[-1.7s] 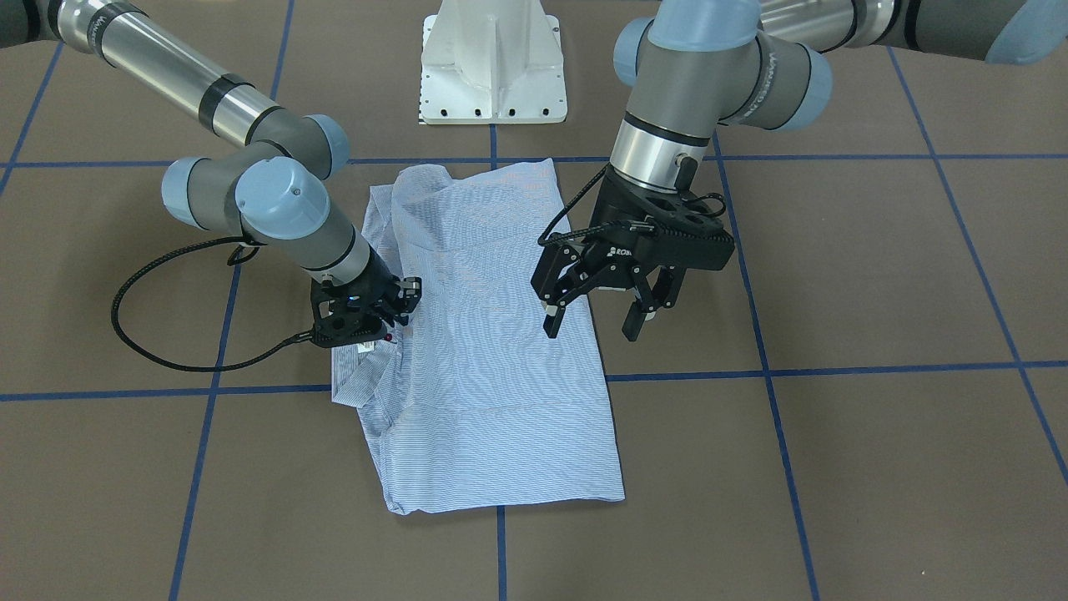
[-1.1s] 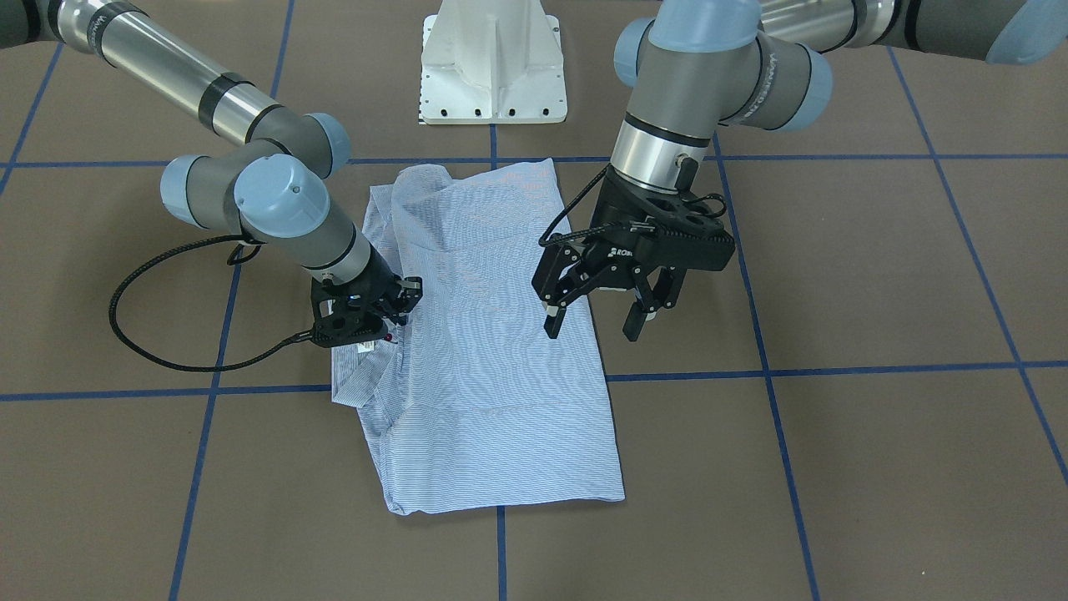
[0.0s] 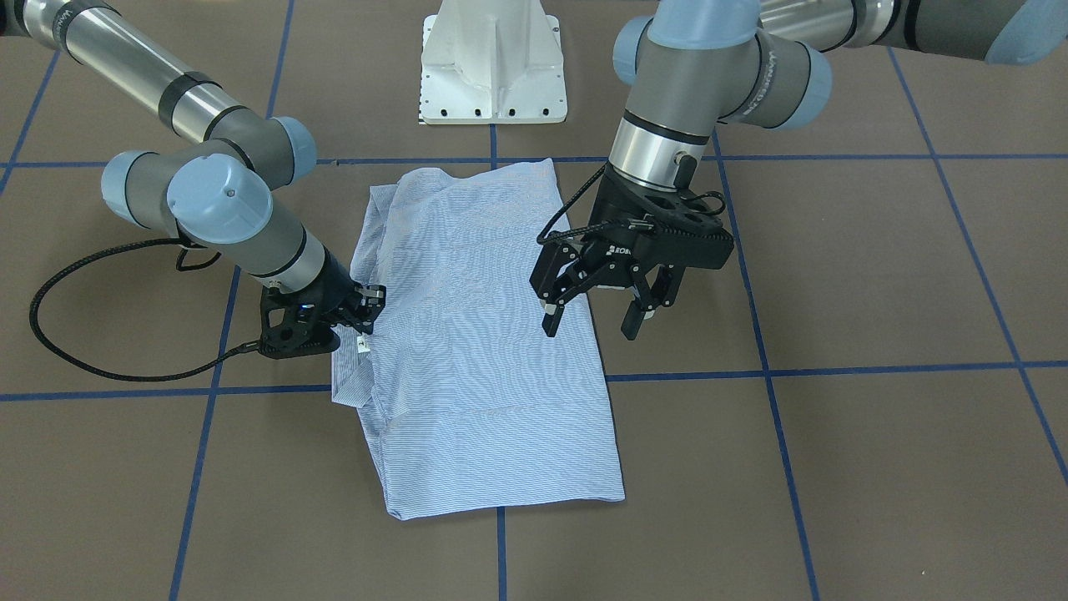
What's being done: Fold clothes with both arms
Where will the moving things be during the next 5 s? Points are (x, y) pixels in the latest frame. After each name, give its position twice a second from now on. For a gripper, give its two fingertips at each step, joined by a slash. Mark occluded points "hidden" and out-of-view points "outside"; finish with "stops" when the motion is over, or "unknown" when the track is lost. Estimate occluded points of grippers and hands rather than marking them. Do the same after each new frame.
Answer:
robot's left gripper: (624, 336)/(551, 332) (624, 336)/(551, 332) (624, 335)/(551, 331) (625, 334)/(552, 330) (639, 269)/(576, 262) (575, 177)/(528, 177) (557, 164)/(517, 170) (557, 162)/(519, 170) (556, 156)/(519, 163) (553, 159)/(521, 166) (554, 164)/(524, 171)
robot's right gripper: (369, 329)/(368, 329) (358, 332)/(358, 332) (351, 327)/(350, 327) (361, 321)/(333, 325) (361, 307)/(303, 314) (329, 291)/(267, 295) (325, 275)/(261, 279) (327, 272)/(264, 276) stops

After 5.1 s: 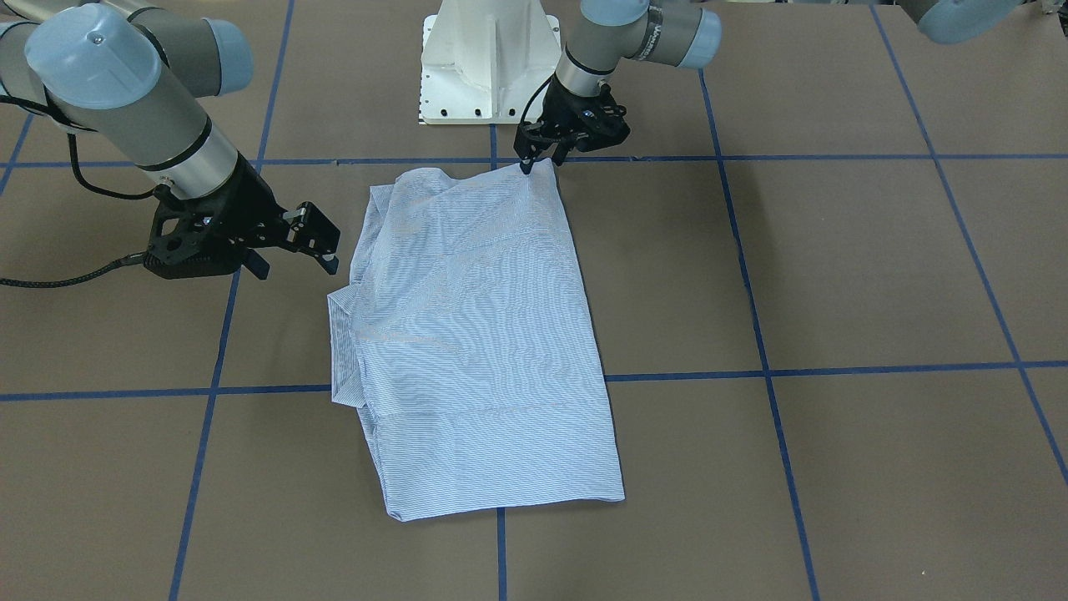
robot's left gripper: (554, 164)/(524, 171) (550, 166)/(525, 171) (541, 173)/(535, 174) (540, 165)/(539, 165) (537, 160)/(536, 160) stops
robot's right gripper: (333, 269)/(270, 274) (334, 269)/(270, 274) (334, 268)/(270, 273) (323, 242)/(262, 244) (362, 202)/(309, 194) (416, 175)/(368, 159) (435, 166)/(388, 147) (438, 190)/(391, 171) (434, 208)/(389, 189) stops

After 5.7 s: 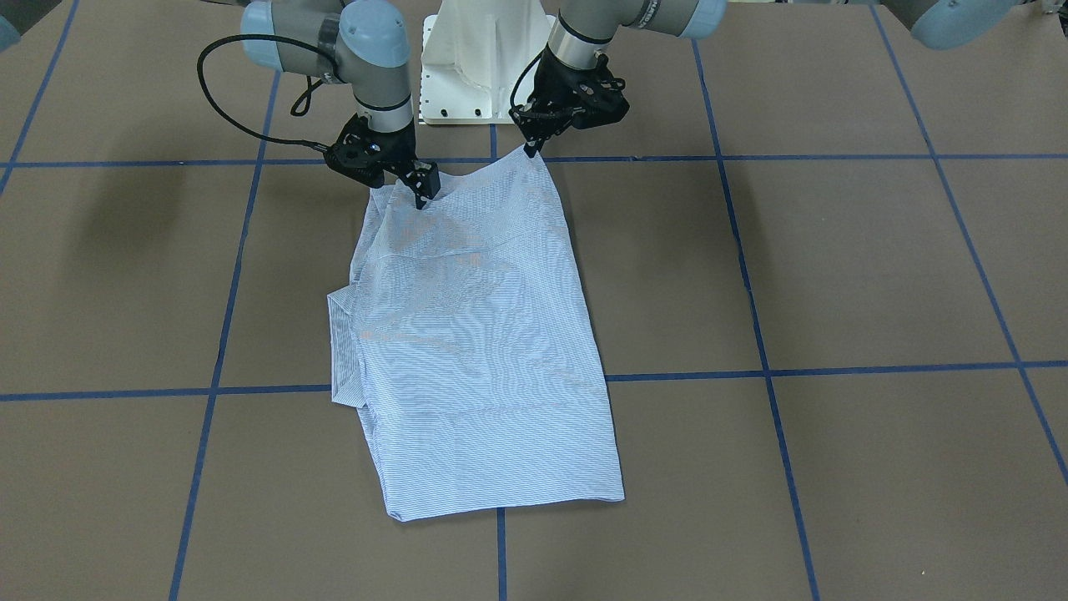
light blue striped shirt: (476, 344) (474, 340) (473, 336) (472, 322) (472, 300) (472, 277) (475, 284) (477, 290) (479, 300) (479, 318) (479, 329)
robot's left gripper: (530, 155)/(529, 155) (531, 156)/(530, 156) (532, 156)/(531, 156) (530, 154)/(530, 155) (529, 118)/(529, 119) (529, 92)/(528, 92) (538, 77)/(537, 77) (553, 99)/(552, 99) (567, 167)/(566, 167) (580, 240)/(579, 240) (590, 289)/(589, 289)
robot's right gripper: (419, 206)/(375, 185) (414, 204)/(383, 190) (406, 200)/(393, 194) (407, 189)/(405, 188) (418, 160)/(415, 159) (408, 122)/(405, 121) (406, 119)/(404, 118) (412, 152)/(410, 151) (429, 216)/(426, 215) (421, 265)/(419, 264) (419, 279)/(416, 277)

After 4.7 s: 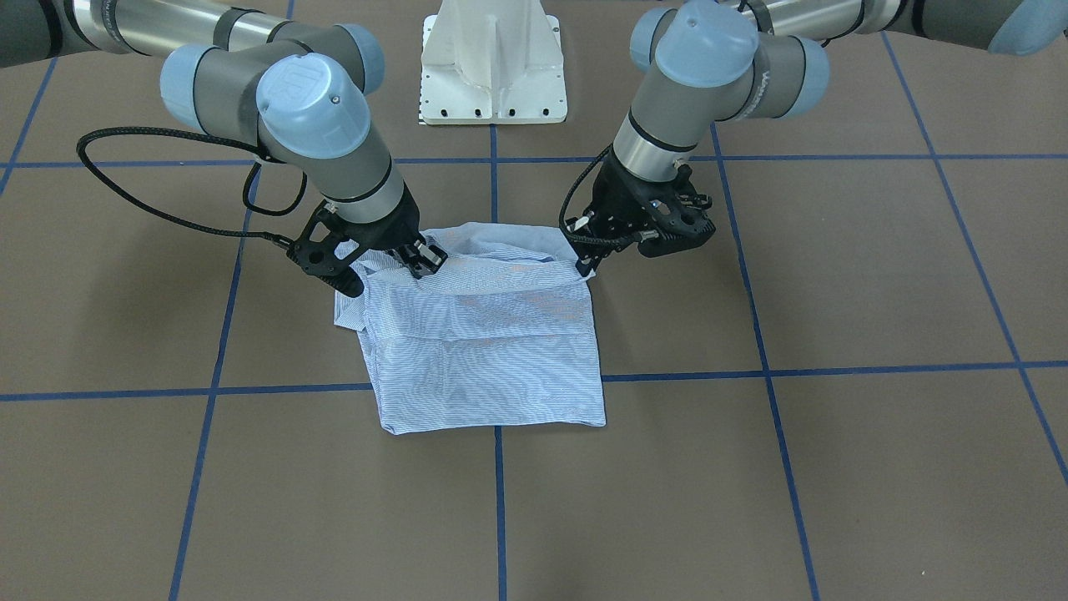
robot's left gripper: (584, 271)/(583, 272) (594, 298)/(593, 298) (588, 322)/(587, 322) (586, 332)/(585, 333) (614, 333)/(578, 343) (676, 325)/(620, 340) (769, 309)/(708, 315) (968, 287)/(895, 282) outside outside outside
robot's right gripper: (420, 272)/(417, 271) (418, 289)/(415, 287) (425, 320)/(422, 319) (429, 334)/(425, 332) (439, 358)/(396, 334) (462, 344)/(403, 323) (375, 356)/(306, 349) (123, 363)/(36, 373) outside outside outside

